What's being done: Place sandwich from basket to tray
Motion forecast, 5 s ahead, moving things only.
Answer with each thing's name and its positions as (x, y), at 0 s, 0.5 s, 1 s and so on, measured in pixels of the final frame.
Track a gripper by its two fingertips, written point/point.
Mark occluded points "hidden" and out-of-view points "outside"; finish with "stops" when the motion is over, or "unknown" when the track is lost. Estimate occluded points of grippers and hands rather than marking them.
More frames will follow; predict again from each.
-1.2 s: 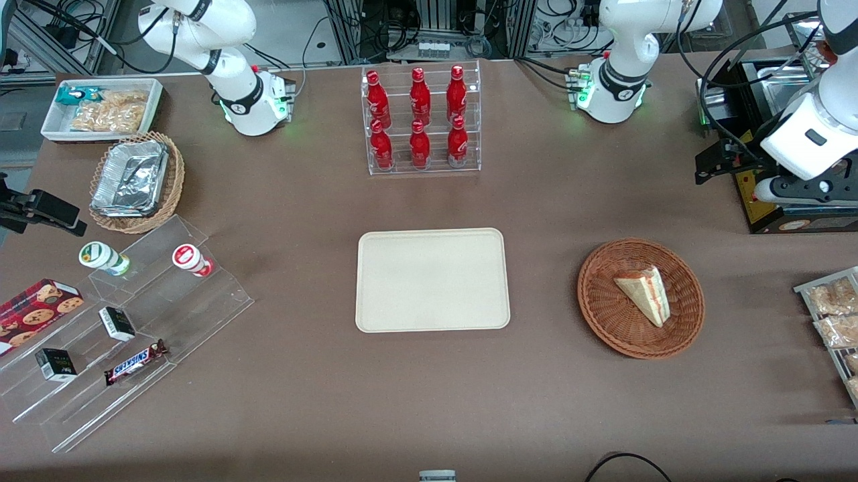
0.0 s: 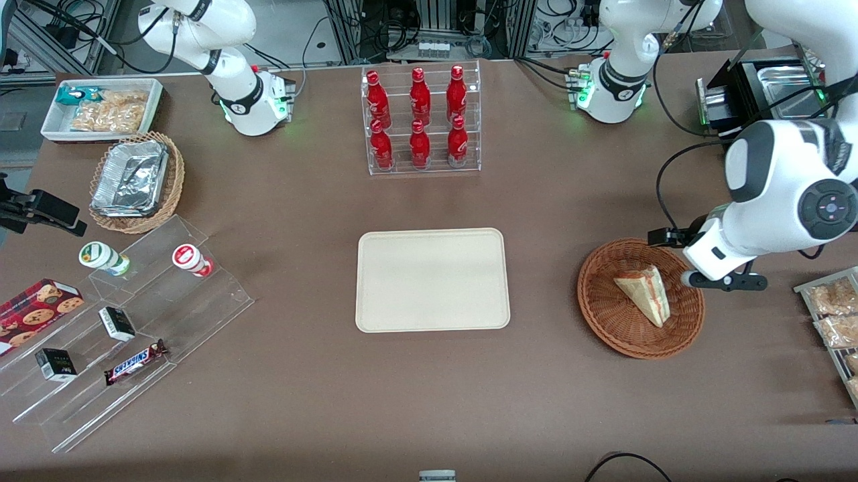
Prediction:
triangular wrapped sandwich: (646, 293) (646, 293) (646, 293) (646, 293) (646, 293) (617, 289) (579, 284) (537, 280) (494, 279) (450, 278) (429, 277)
right gripper: (681, 277)/(670, 252) (676, 285)/(664, 263) (671, 291)/(656, 275) (667, 296)/(651, 281) (664, 299)/(649, 286) (631, 296)/(615, 286) (588, 292)/(571, 284) (545, 288)/(527, 283) (502, 284)/(484, 282) (460, 281)/(440, 280) (457, 279)/(436, 278)

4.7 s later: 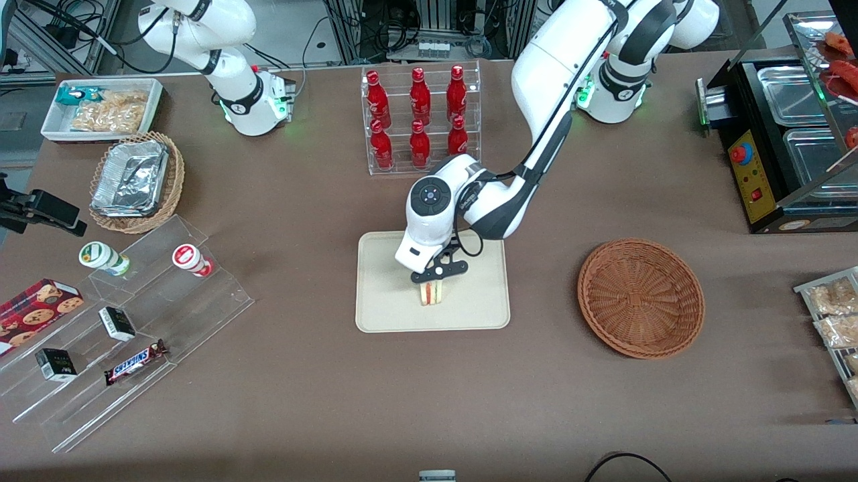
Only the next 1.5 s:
right gripper: (440, 280)/(420, 280) (472, 277)/(451, 276) (504, 275)/(483, 272) (531, 273)/(509, 269)

